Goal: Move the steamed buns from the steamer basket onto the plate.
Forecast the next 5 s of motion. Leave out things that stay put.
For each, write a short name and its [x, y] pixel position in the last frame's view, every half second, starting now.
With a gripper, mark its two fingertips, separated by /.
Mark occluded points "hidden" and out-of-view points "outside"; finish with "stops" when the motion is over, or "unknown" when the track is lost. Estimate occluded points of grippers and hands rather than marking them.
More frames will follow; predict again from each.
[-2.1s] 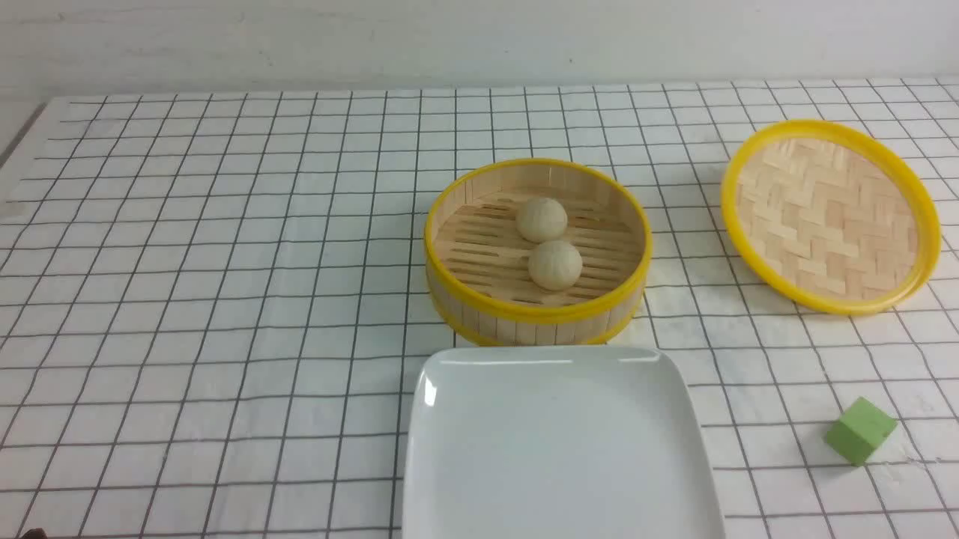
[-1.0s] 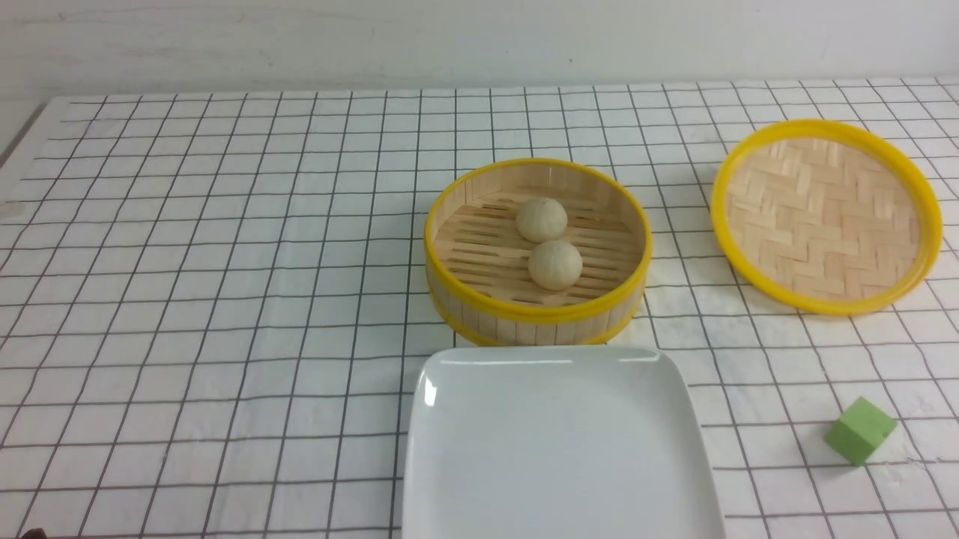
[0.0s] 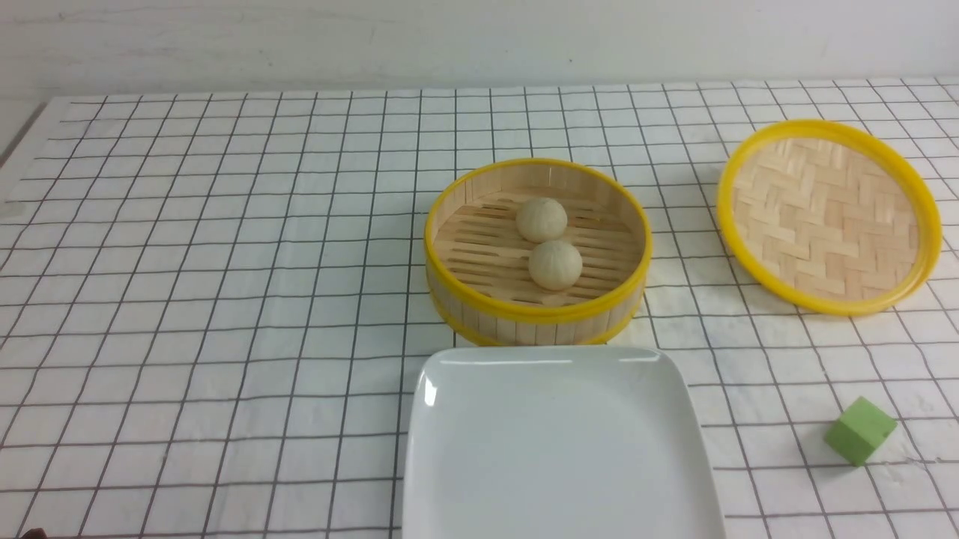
robot's left gripper: outside outside outside outside outside outside/[15, 485] outside/[13, 472] outside [97, 329]/[135, 331] [142, 322]/[178, 327] [156, 331]/[190, 336]
robot's right gripper: outside outside outside outside outside outside outside outside [899, 98]/[913, 93] [701, 169]/[711, 157] [591, 238]/[610, 217]

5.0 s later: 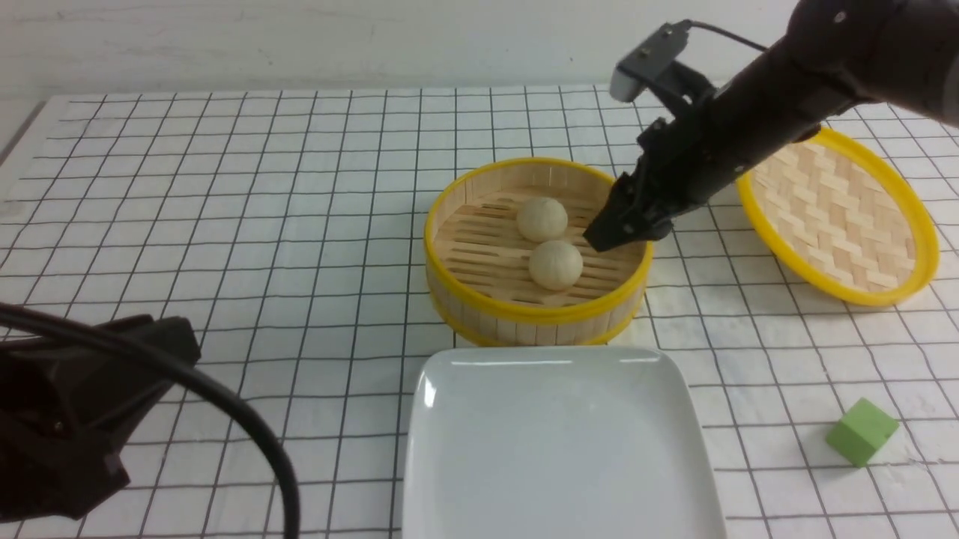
white steamed bun: [554, 265] [554, 265] [554, 265] [544, 269] [554, 264] [554, 264] [554, 264] [554, 264] [554, 260] [573, 172] [604, 211]
robot's left gripper: [156, 331]/[190, 336] [167, 347]/[201, 352] [166, 351]/[200, 357] [168, 355]/[202, 362] [165, 355]/[200, 362] [163, 354]/[198, 361] [164, 355]/[199, 362] [164, 355]/[199, 362] [164, 355]/[199, 362] [161, 352]/[196, 359] [158, 348]/[193, 355]
robot's right gripper: [591, 238]/[610, 217] [560, 256]/[580, 233] [562, 259]/[574, 246] [543, 276]/[543, 276] [564, 153]/[564, 153] [563, 162]/[586, 134] [543, 219]/[565, 196] [540, 252]/[559, 232] [540, 268]/[554, 254] [569, 142]/[570, 140] [672, 201]/[674, 199]

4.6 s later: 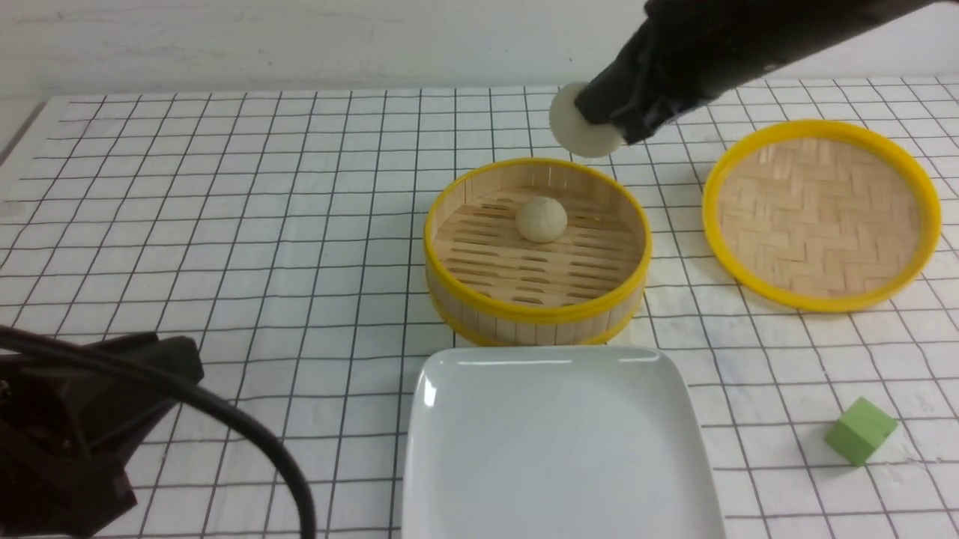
white steamed bun: [586, 120] [611, 245] [636, 370] [636, 392] [635, 399] [638, 421] stops
robot's left gripper: [160, 350]/[195, 356] [158, 348]/[193, 355] [164, 355]/[199, 363] [170, 362]/[204, 370] [169, 363]/[203, 371] [199, 320]/[231, 328] [295, 211]/[317, 218] [374, 177]/[395, 190] [440, 185]/[462, 198] [513, 157]/[533, 166] [486, 187]/[503, 200]
robot's right gripper: [587, 106]/[589, 104] [681, 277]/[683, 276] [633, 369]/[635, 368] [621, 378]/[623, 376] [612, 385]/[630, 366] [625, 300]/[646, 275] [813, 248]/[839, 207] outside outside outside outside

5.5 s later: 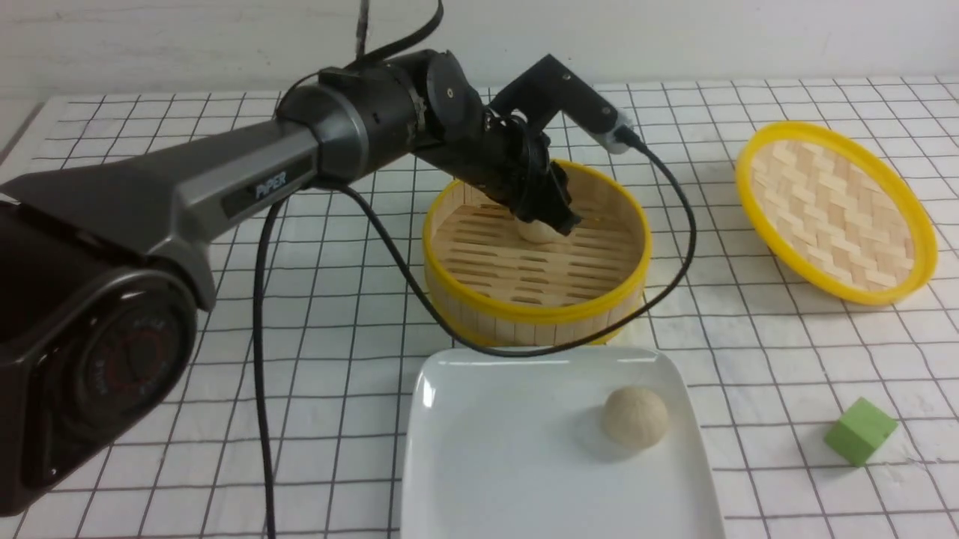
white steamed bun: [541, 220] hidden hidden hidden [533, 136] [493, 172] [497, 269] [549, 392] [548, 426] [545, 429] [543, 432]
robot's left gripper: [548, 185]/[565, 201] [546, 199]/[562, 214] [544, 199]/[560, 215] [550, 211]/[552, 212] [550, 133]/[551, 134] [499, 80]/[502, 81] [551, 346]/[553, 348] [584, 405]/[586, 407] [568, 408]/[570, 411] [568, 413]/[570, 415] [566, 389]/[571, 395]

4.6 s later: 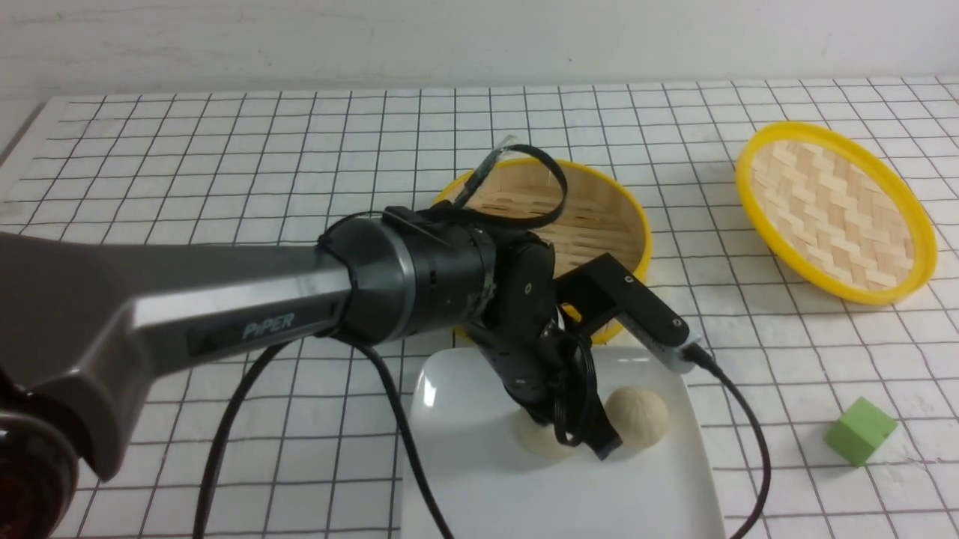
yellow-rimmed woven bamboo lid: [836, 213] [836, 213] [836, 213] [829, 215] [821, 215] [812, 206] stops
robot's left gripper: [569, 411]/[571, 414] [560, 387]/[569, 398] [543, 368]/[579, 406] [477, 171]/[529, 216] outside outside outside outside outside outside outside

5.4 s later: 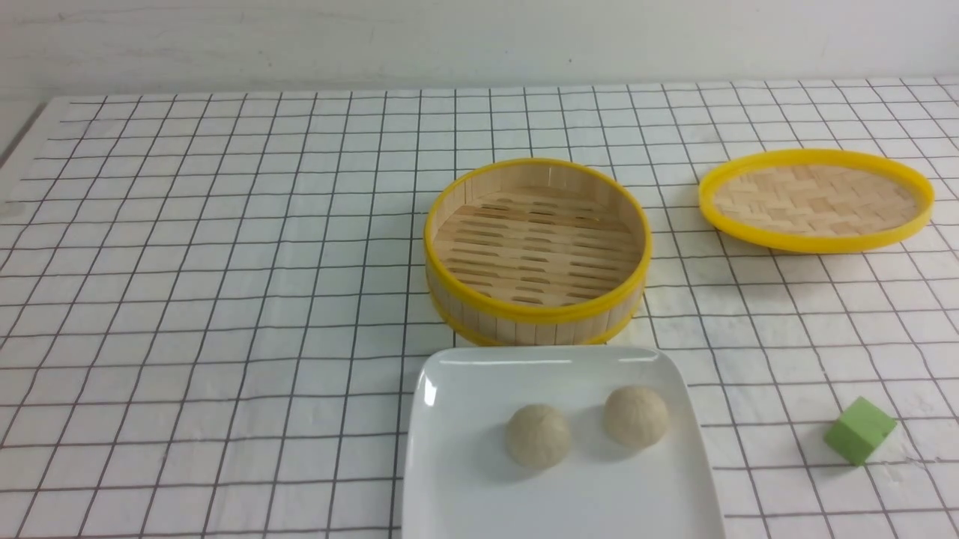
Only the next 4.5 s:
yellow-rimmed woven bamboo lid: [815, 201] [815, 201] [815, 201] [815, 201] [814, 202] [813, 206] [816, 210] [822, 213] [827, 216] [829, 217]

